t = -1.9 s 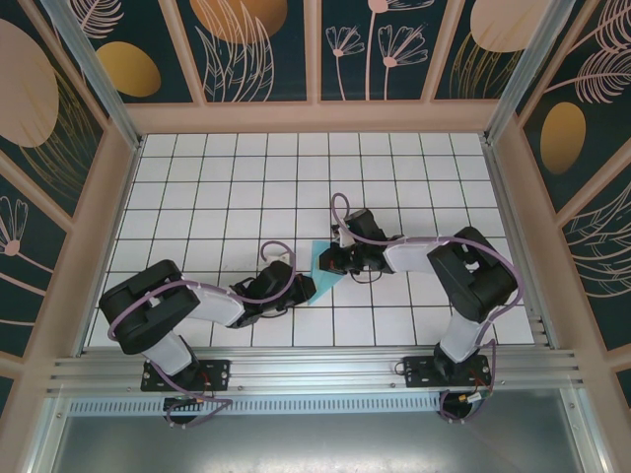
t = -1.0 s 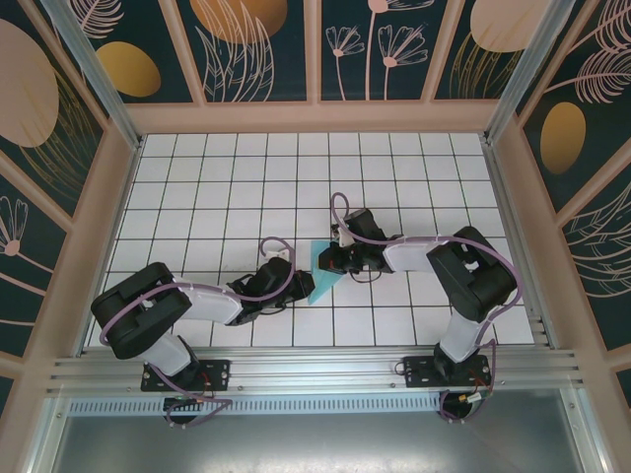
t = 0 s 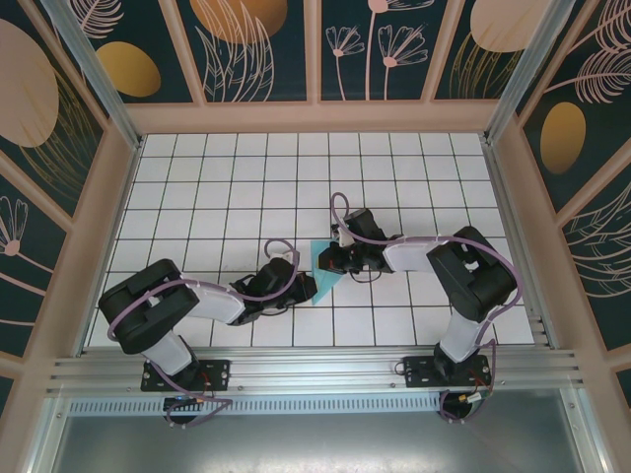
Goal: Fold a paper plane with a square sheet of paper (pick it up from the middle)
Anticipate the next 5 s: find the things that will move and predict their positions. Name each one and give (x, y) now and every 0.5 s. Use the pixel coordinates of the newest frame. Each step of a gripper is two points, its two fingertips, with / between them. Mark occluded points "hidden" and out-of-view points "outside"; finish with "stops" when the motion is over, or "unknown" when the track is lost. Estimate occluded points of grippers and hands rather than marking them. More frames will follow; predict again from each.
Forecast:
robot's left gripper: (315, 286)/(316, 286) (318, 285)/(319, 285) (320, 287)/(320, 287) (317, 288)/(317, 287) (315, 288)/(315, 287) (314, 287)/(315, 287) (312, 286)/(317, 283) (312, 284)/(313, 283) (311, 284)/(314, 282) (298, 274)/(299, 273) (314, 271)/(315, 271)

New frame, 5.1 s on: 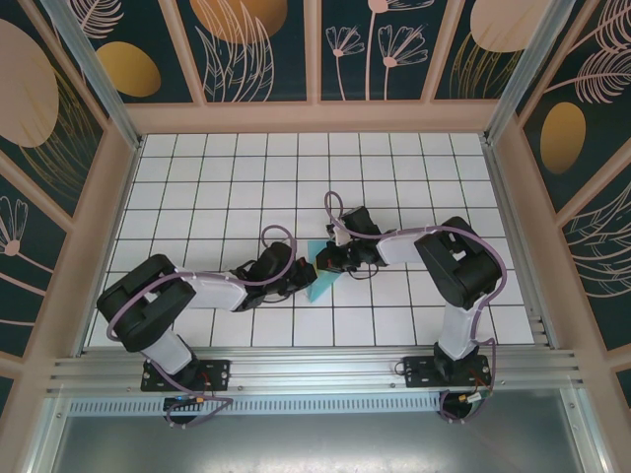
robot's right gripper: (316, 267)/(316, 267) (316, 266)/(316, 266) (320, 253)/(321, 253) (323, 263)/(323, 263) (326, 248)/(327, 248) (328, 246)/(329, 247) (330, 240)/(331, 240) (338, 226)/(338, 226) (324, 255)/(325, 255) stops

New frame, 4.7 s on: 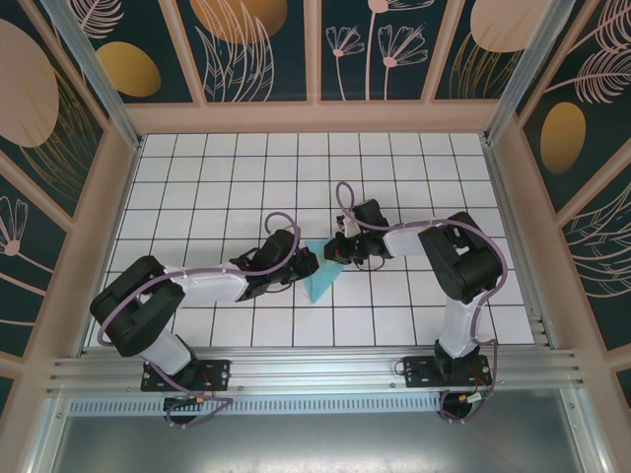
robot's right gripper: (323, 257)/(324, 257) (323, 257)/(324, 257) (323, 258)/(323, 258) (320, 265)/(320, 265) (320, 269)/(320, 269) (317, 278)/(318, 278) (315, 282)/(315, 282) (314, 285)/(314, 285) (310, 291)/(310, 291) (310, 292)/(310, 292) (307, 299)/(307, 299)

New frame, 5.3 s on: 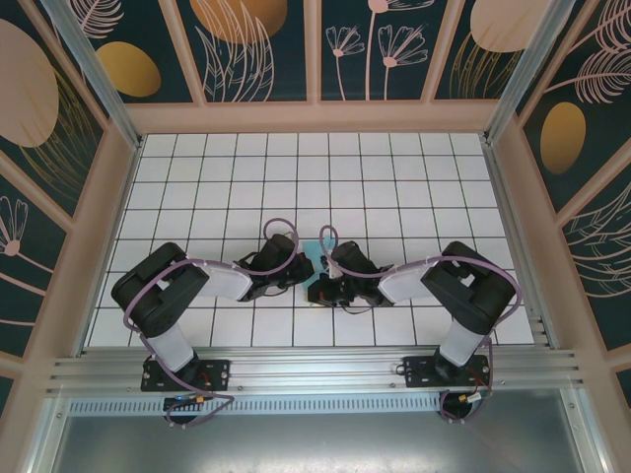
robot's left gripper: (311, 269)/(312, 269) (311, 269)/(312, 269) (307, 248)/(321, 244) (300, 269)/(315, 263) (309, 279)/(319, 274) (318, 276)/(325, 273) (322, 277)/(326, 274) stops
robot's right gripper: (307, 298)/(307, 298) (307, 302)/(307, 302) (338, 259)/(344, 261) (343, 263)/(349, 266) (337, 264)/(343, 267) (328, 273)/(332, 275) (329, 274)/(331, 275) (330, 272)/(332, 273) (338, 264)/(349, 269) (335, 270)/(347, 278) (329, 264)/(338, 274)

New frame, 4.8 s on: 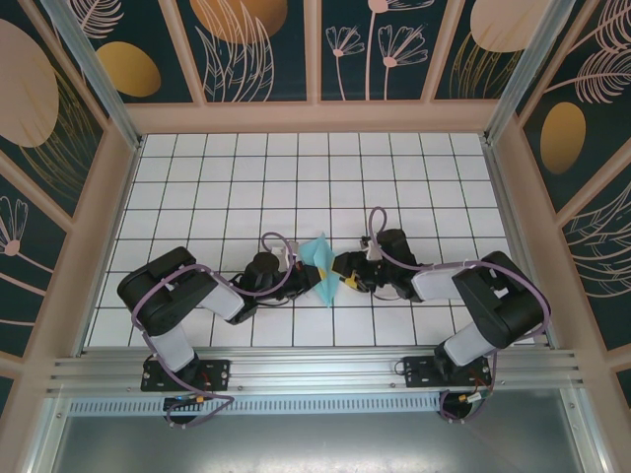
light blue folded paper: (320, 267) (320, 266) (319, 268) (317, 269) (314, 269) (314, 265) (318, 260) (323, 250) (365, 233) (333, 263) (328, 270)
robot's left gripper: (324, 276)/(325, 275) (324, 275)/(324, 274) (313, 283)/(317, 279) (310, 282)/(314, 279) (310, 282)/(313, 280) (310, 282)/(313, 280) (309, 282)/(313, 280) (296, 266)/(306, 259) (277, 267)/(290, 258) (257, 270)/(269, 260) (251, 274)/(263, 264)
robot's right gripper: (331, 268)/(340, 277) (327, 265)/(336, 275) (326, 266)/(335, 274) (320, 265)/(329, 273) (314, 266)/(321, 271) (314, 269)/(319, 271) (316, 270)/(318, 270) (326, 253)/(327, 253) (365, 233)/(368, 232) (330, 264)/(333, 262) (312, 275)/(326, 270)

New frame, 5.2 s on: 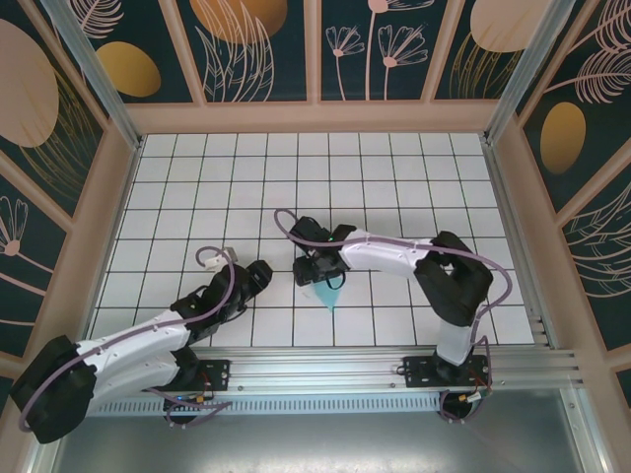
light blue folded paper: (326, 273) (322, 271) (318, 269) (321, 269) (323, 269) (324, 269) (324, 269) (324, 269) (322, 266) (317, 259) (317, 259)
robot's left gripper: (253, 277)/(266, 266) (263, 275)/(278, 265) (273, 276)/(288, 267) (287, 277)/(302, 269) (297, 280)/(308, 273) (301, 278)/(309, 273) (306, 274)/(314, 270) (307, 276)/(316, 270) (313, 270)/(314, 269) (305, 264)/(306, 264) (305, 265)/(306, 264)
robot's right gripper: (304, 277)/(321, 272) (312, 266)/(318, 265) (320, 277)/(322, 277) (329, 282)/(331, 283) (328, 282)/(330, 282) (329, 280)/(331, 280) (330, 280)/(332, 280) (330, 279)/(332, 280) (331, 277)/(336, 277) (330, 278)/(342, 272) (314, 288)/(325, 276)

